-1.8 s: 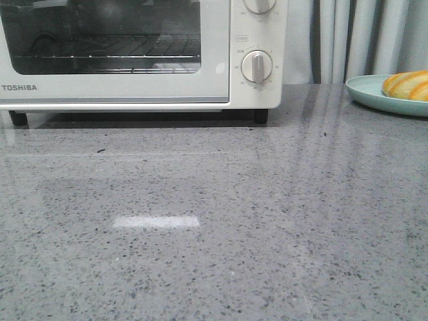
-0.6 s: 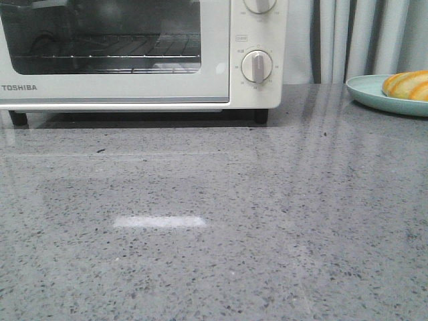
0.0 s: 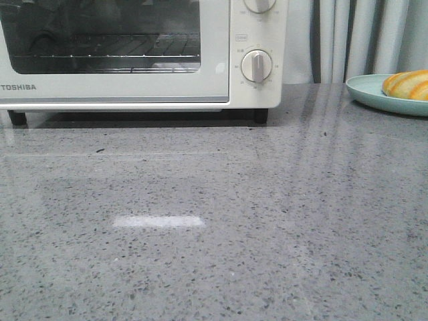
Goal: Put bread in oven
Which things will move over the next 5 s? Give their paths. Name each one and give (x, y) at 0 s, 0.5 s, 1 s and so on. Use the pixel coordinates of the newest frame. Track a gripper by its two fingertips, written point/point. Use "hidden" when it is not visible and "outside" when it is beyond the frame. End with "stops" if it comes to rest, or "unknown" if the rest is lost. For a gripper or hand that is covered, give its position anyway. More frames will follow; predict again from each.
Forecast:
oven door with glass window: (114, 48) (114, 48) (114, 48) (114, 48) (114, 48) (114, 48) (114, 49) (111, 85) (111, 113) (110, 136) (110, 136)

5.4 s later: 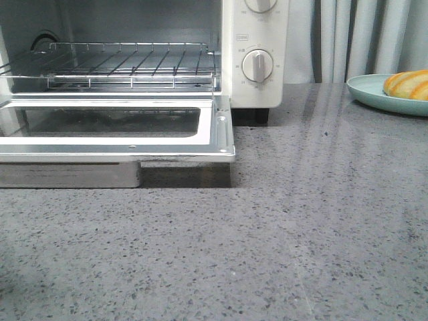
golden croissant: (413, 86) (413, 86) hidden hidden hidden hidden hidden (89, 36) (99, 48) stops
right gripper: outside (414, 98)/(423, 88) outside outside outside outside outside (100, 48)/(127, 46) (82, 54)/(131, 60) (76, 59)/(127, 52) (68, 61)/(123, 31)

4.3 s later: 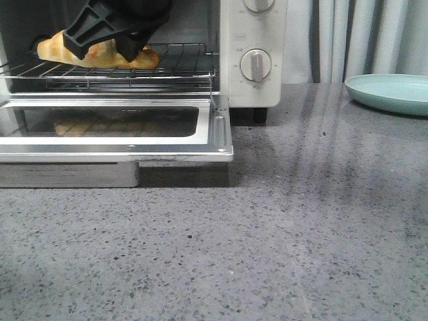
right gripper: (79, 58)/(129, 61) (71, 60)/(125, 40) (63, 63)/(120, 19) outside outside outside outside outside outside outside outside

